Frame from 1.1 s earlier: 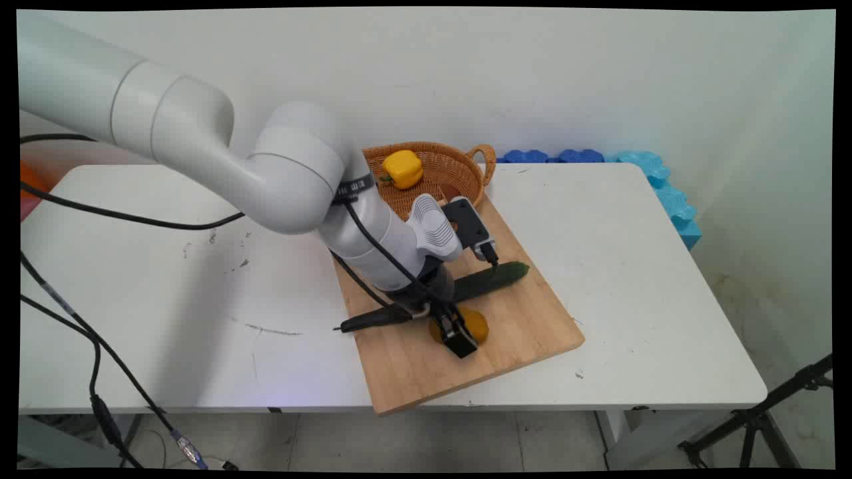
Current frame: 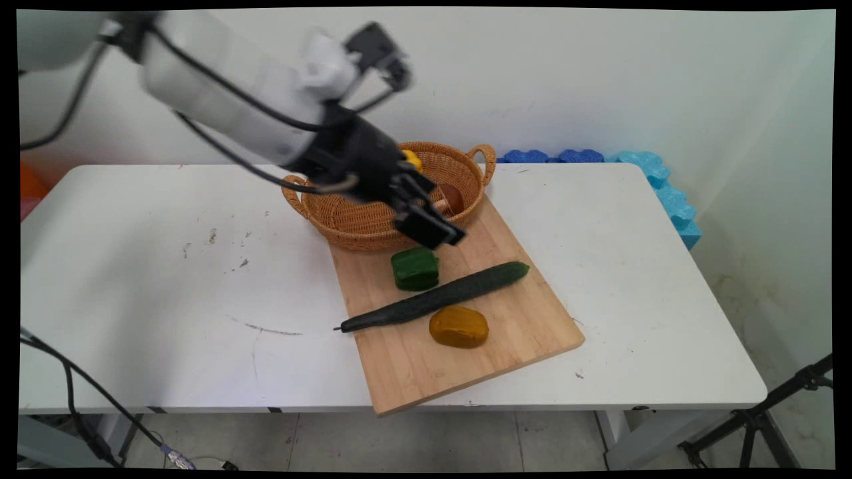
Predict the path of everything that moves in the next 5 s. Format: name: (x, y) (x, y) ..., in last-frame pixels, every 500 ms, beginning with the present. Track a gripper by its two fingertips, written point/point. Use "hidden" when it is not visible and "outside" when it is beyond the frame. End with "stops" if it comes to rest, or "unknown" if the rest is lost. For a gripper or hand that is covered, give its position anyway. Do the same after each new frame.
robot gripper: (462, 238)/(434, 186) (372, 255)/(358, 201) (310, 273)/(304, 216) (290, 277)/(285, 219) (282, 277)/(280, 218) (281, 276)/(280, 218) (303, 277)/(298, 220) (351, 290)/(342, 237) (413, 316)/(401, 266) (456, 340)/(444, 292) (465, 350)/(452, 303)

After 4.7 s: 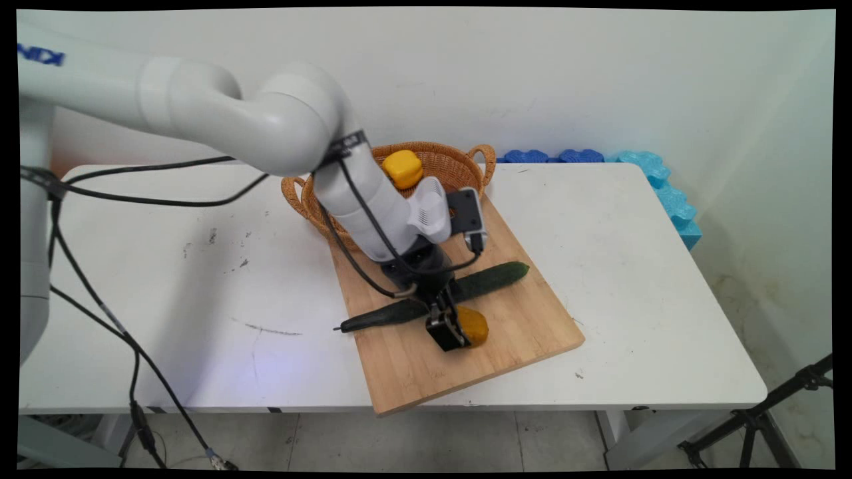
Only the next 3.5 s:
brown potato: (458, 327) (458, 327) (461, 307) (465, 285) (457, 249) (420, 191) (385, 177) (366, 190)
robot gripper: (462, 346)/(449, 298) (468, 353)/(455, 307) (477, 327)/(463, 288) (485, 298)/(471, 268) (482, 256)/(467, 233) (443, 194)/(429, 177) (404, 178)/(392, 162) (387, 189)/(374, 174)

